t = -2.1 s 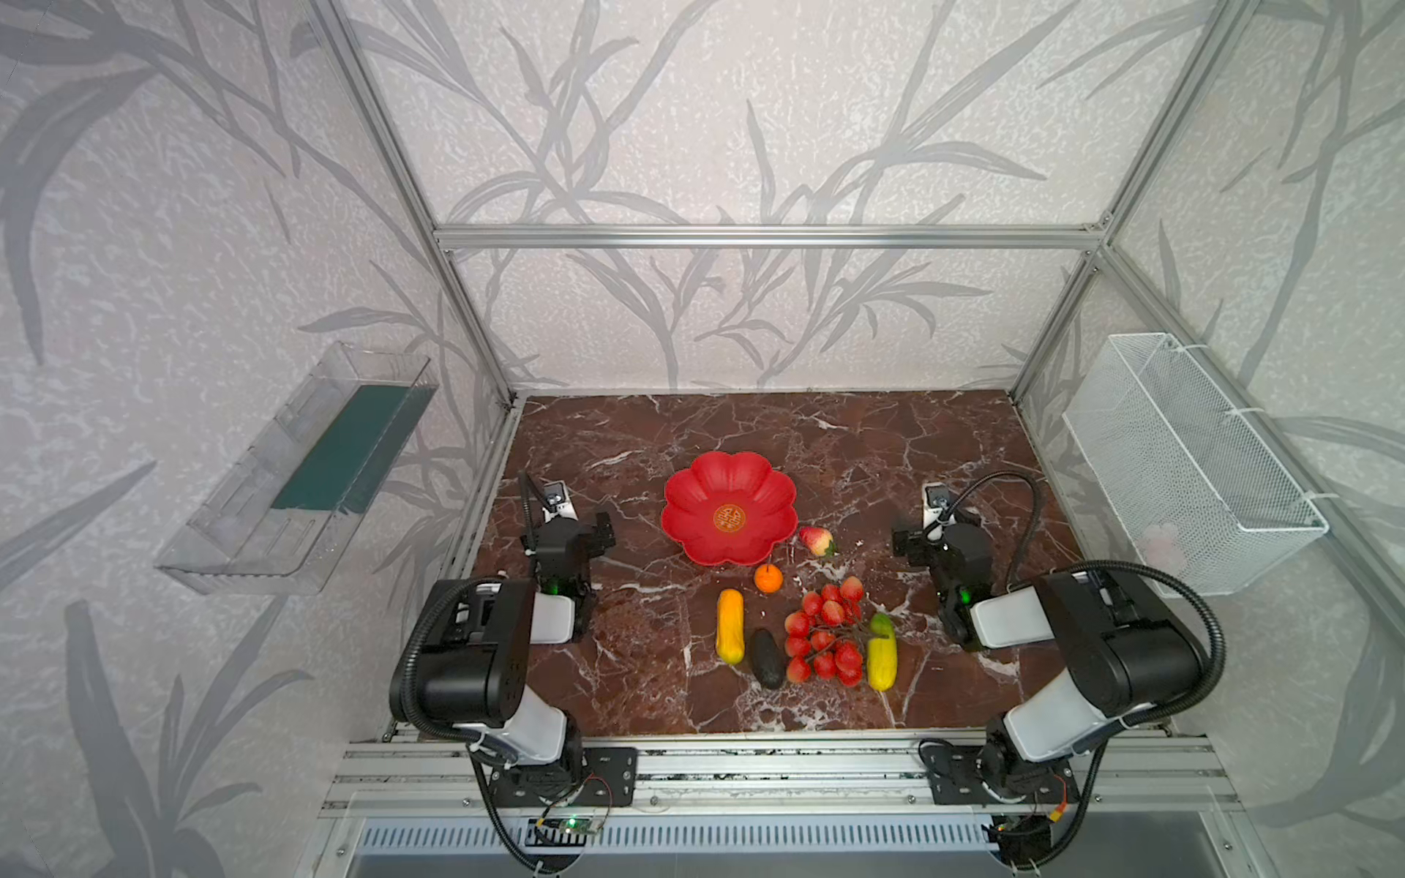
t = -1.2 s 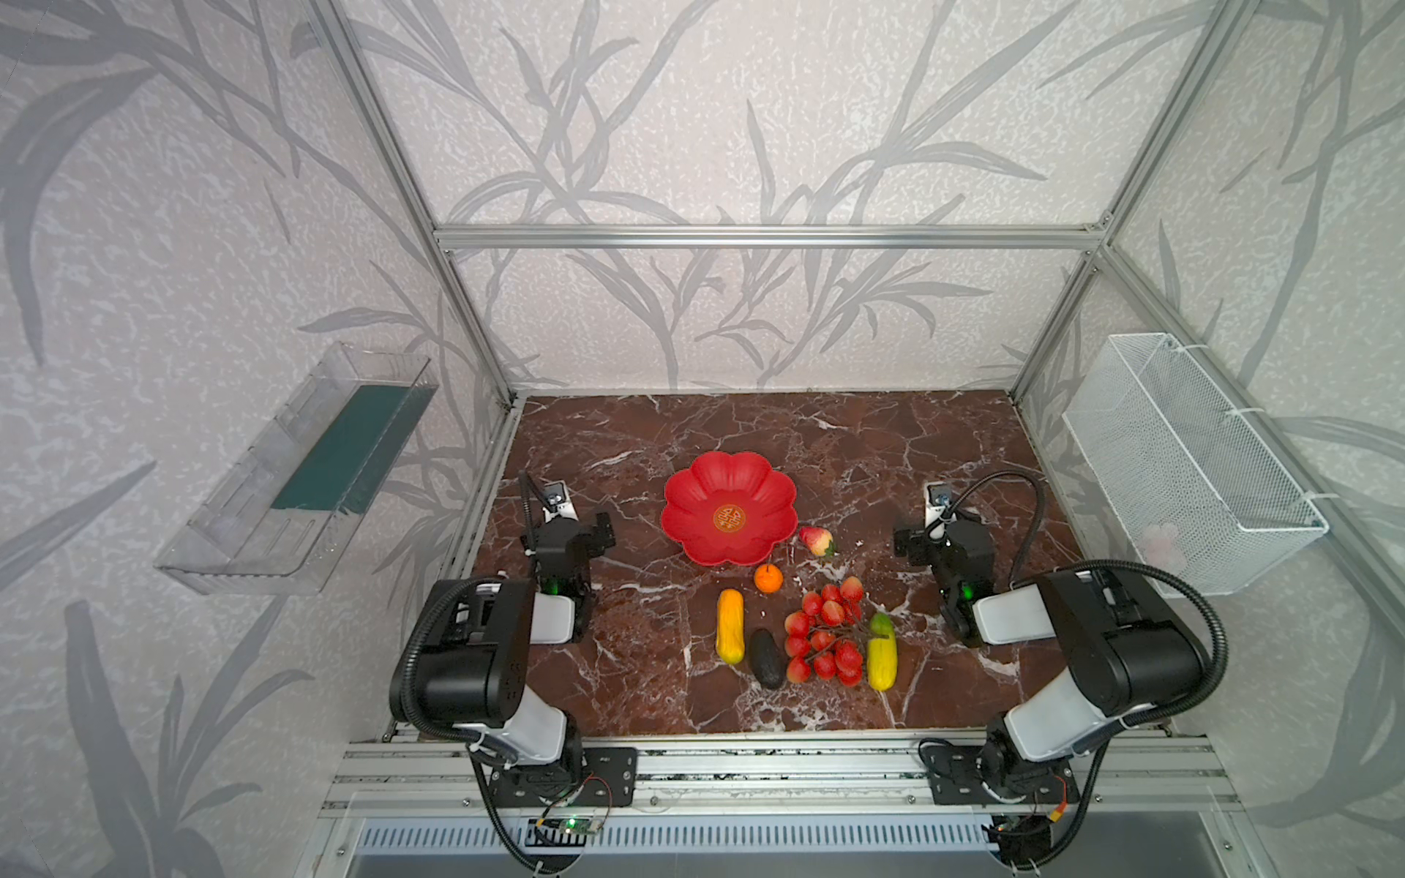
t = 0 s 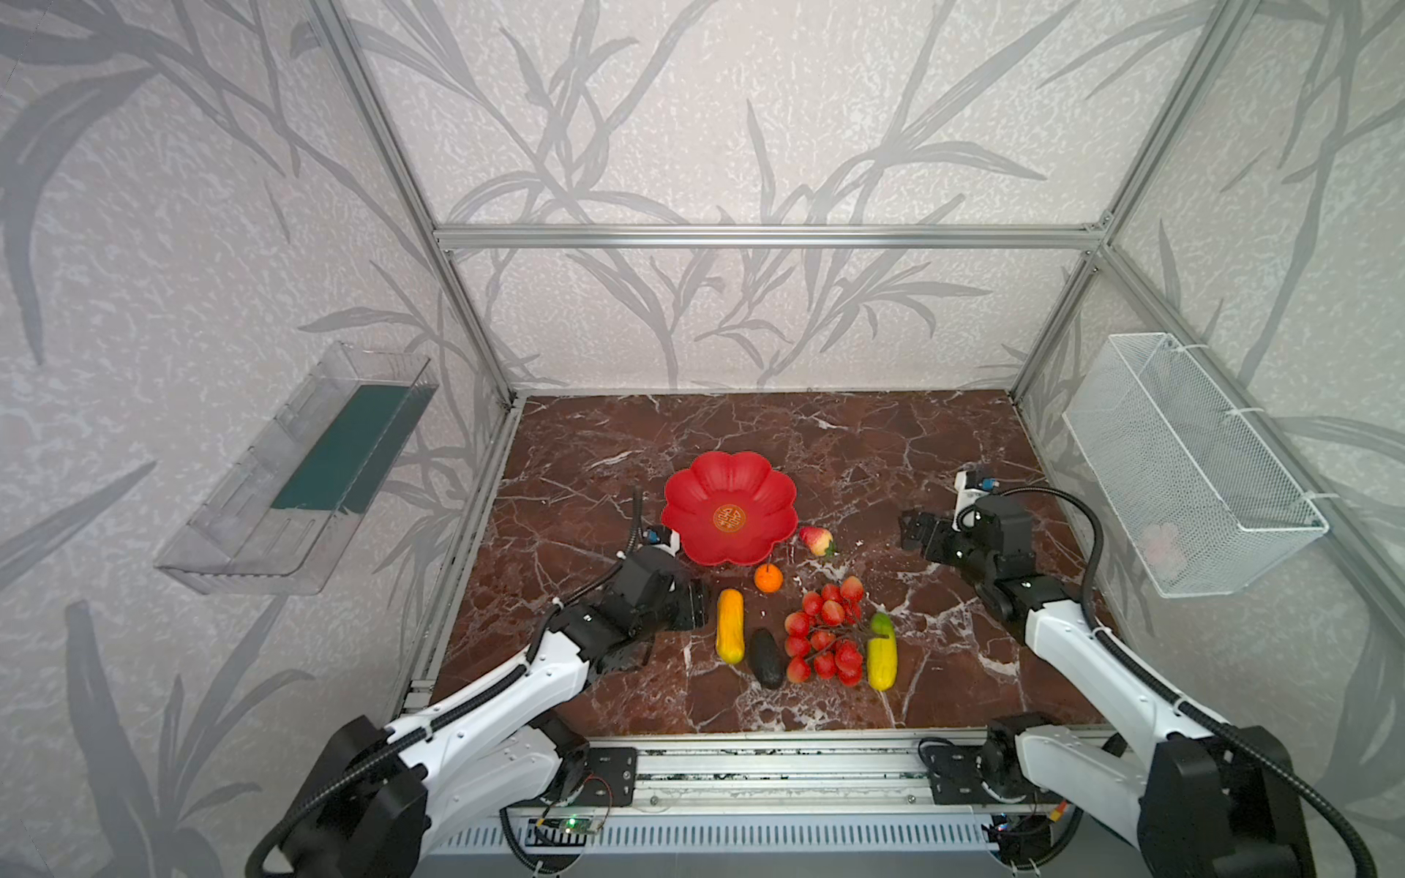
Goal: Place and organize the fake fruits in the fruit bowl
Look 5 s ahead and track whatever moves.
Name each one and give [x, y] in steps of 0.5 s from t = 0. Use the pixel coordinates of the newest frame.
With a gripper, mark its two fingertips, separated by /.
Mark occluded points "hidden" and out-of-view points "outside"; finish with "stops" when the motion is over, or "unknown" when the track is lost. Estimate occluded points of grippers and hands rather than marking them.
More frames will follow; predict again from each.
orange-yellow oblong fruit: [731, 626] [753, 619] [760, 616] [760, 615] [748, 595] [716, 503] [722, 505] [722, 518] stops
yellow-green oblong fruit: [882, 652] [882, 652] [882, 652] [882, 652] [882, 652] [882, 652] [882, 652] [882, 652] [885, 654] [907, 601] [835, 538]
left gripper: [683, 562]/[700, 593] [740, 575]/[751, 608] [751, 580]/[763, 610] [755, 588]/[770, 612] [737, 576]/[762, 591] [703, 495]/[730, 506] [711, 485]/[741, 492] [696, 472]/[733, 474] [630, 461]/[681, 470] [595, 479]/[653, 488] [562, 505]/[627, 511]
right gripper: [902, 516]/[955, 503] [900, 533]/[944, 514] [903, 536]/[947, 516] [905, 540]/[948, 520] [906, 543]/[950, 521] [897, 562]/[935, 535] [878, 613]/[907, 584] [867, 628]/[896, 608] [867, 632]/[898, 621] [891, 583]/[922, 575] [820, 519]/[848, 512]

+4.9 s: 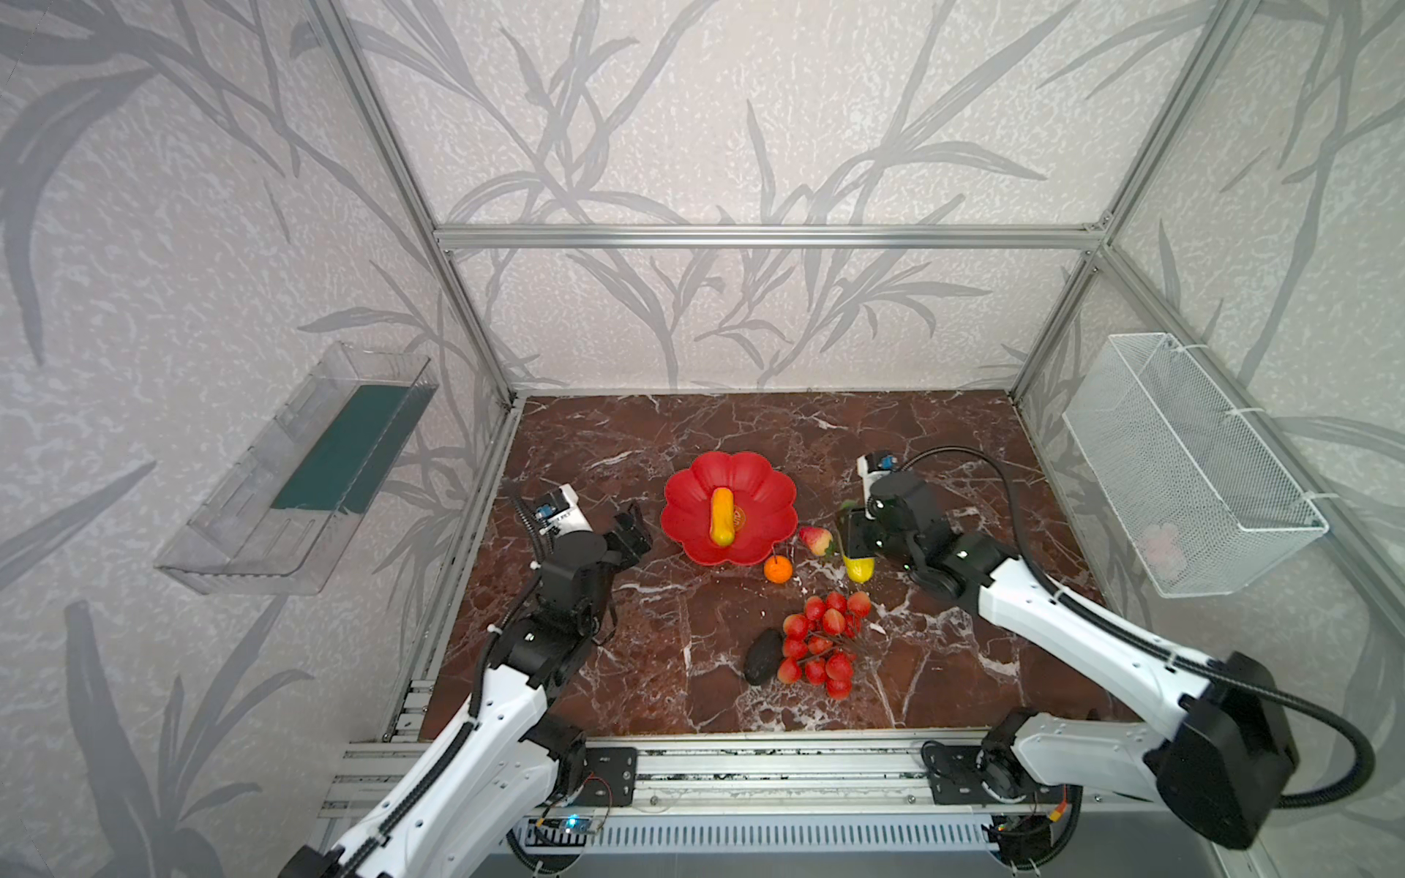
yellow-green oblong fruit: [854, 547] [760, 503] [746, 507] stops
dark avocado: [762, 656] [762, 656] [762, 656] [762, 656] [762, 656] [758, 656] [736, 635] [683, 533] [694, 511] stops
left gripper: [571, 498]/[634, 505] [527, 533]/[597, 533] [547, 540]/[612, 544] [665, 558]/[706, 584] [740, 603]/[766, 631] [753, 630]/[777, 648] [730, 609]/[756, 623] [670, 514]/[698, 520] [681, 494]/[709, 500] [670, 461]/[713, 463] [618, 509]/[671, 520]
right gripper: [839, 527]/[867, 520] [744, 487]/[771, 479] [731, 494]/[760, 485] [817, 538]/[852, 515] [850, 558]/[888, 530] [852, 560]/[889, 531] [852, 560]/[889, 531] [850, 560]/[887, 531] [850, 564]/[887, 533] [832, 553]/[858, 525] [812, 549]/[831, 525]

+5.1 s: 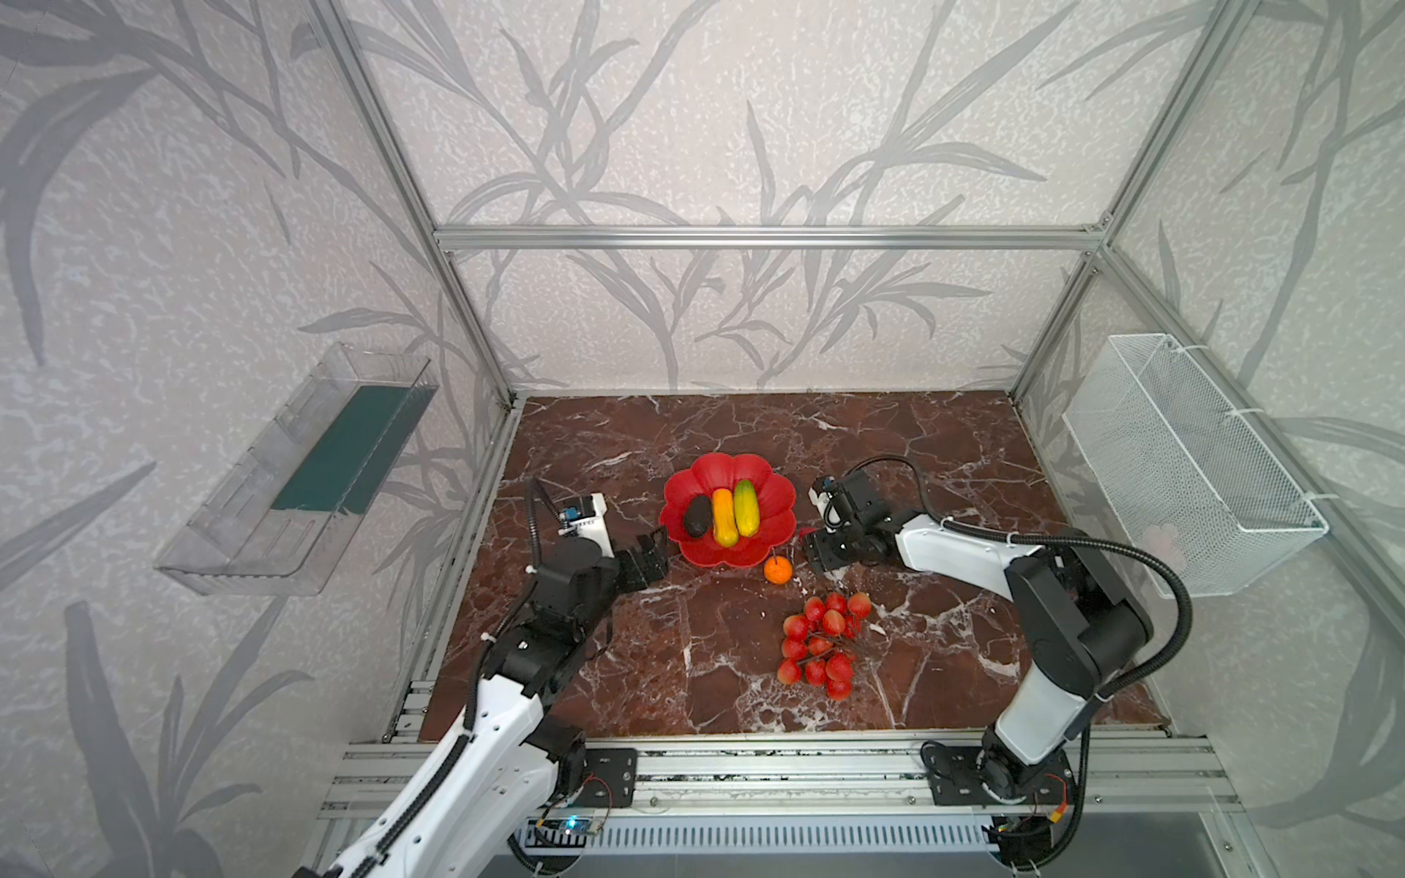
red-yellow strawberry: [814, 540] [826, 536] [819, 505] [775, 489] [769, 497] [768, 500] [768, 500] [764, 491] stops
small orange: [777, 569] [777, 569] [777, 569] [777, 569] [777, 569] [777, 569] hidden hidden hidden [768, 516] hidden
left gripper: [608, 518]/[663, 531] [589, 525]/[648, 536] [585, 524]/[645, 534] [578, 534]/[639, 543] [612, 537]/[662, 556] [715, 546]/[743, 574] [765, 540]/[787, 566] [781, 543]/[803, 566] [776, 547]/[798, 562] [756, 516]/[780, 529] [728, 513]/[752, 523]
right gripper: [808, 549]/[825, 525] [822, 550]/[838, 525] [815, 521]/[832, 494] [776, 500]/[793, 474] [787, 496]/[810, 466] [836, 528]/[869, 499] [857, 538]/[894, 511] [868, 536]/[907, 512] stops

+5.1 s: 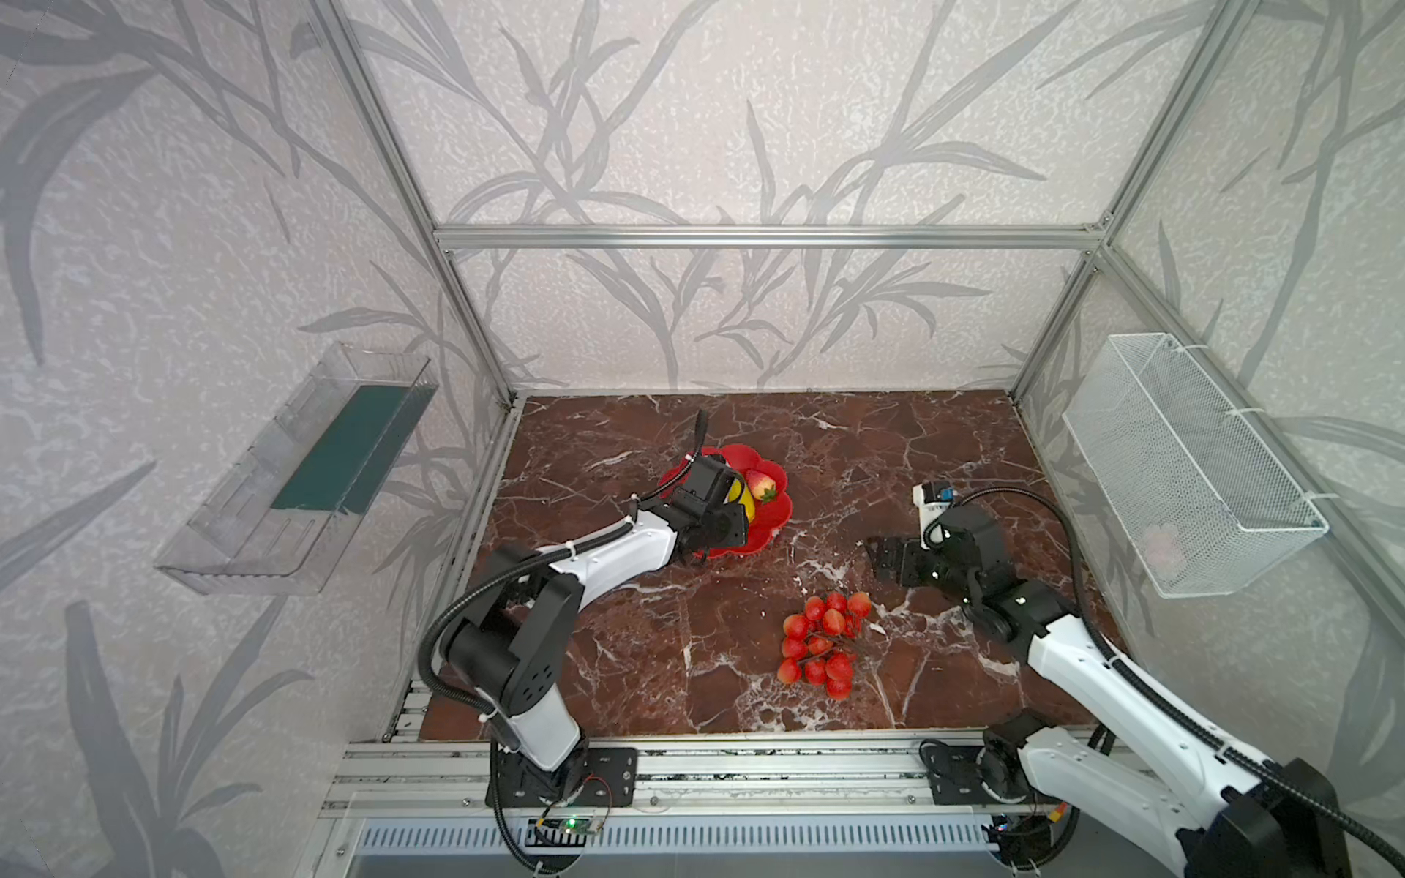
bunch of red lychees: [821, 643] [821, 643] [821, 643] [821, 643] [817, 639] [790, 592] [735, 505] [706, 485] stops
left gripper: [724, 514]/[749, 522] [700, 491]/[734, 502] [661, 479]/[707, 492] [628, 496]/[681, 509] [625, 496]/[678, 509] [613, 497]/[667, 507] [596, 502]/[654, 510] [581, 511]/[643, 517] [562, 523]/[633, 525] [532, 536]/[613, 534] [527, 520]/[599, 518]
right gripper: [867, 542]/[907, 516] [867, 563]/[902, 533] [861, 603]/[888, 569] [846, 648]/[863, 617] [840, 639]/[851, 620] [815, 591]/[822, 582] [761, 504]/[768, 495] [736, 476]/[745, 462] [776, 473]/[798, 450] [847, 492]/[894, 471] [895, 538]/[958, 522]

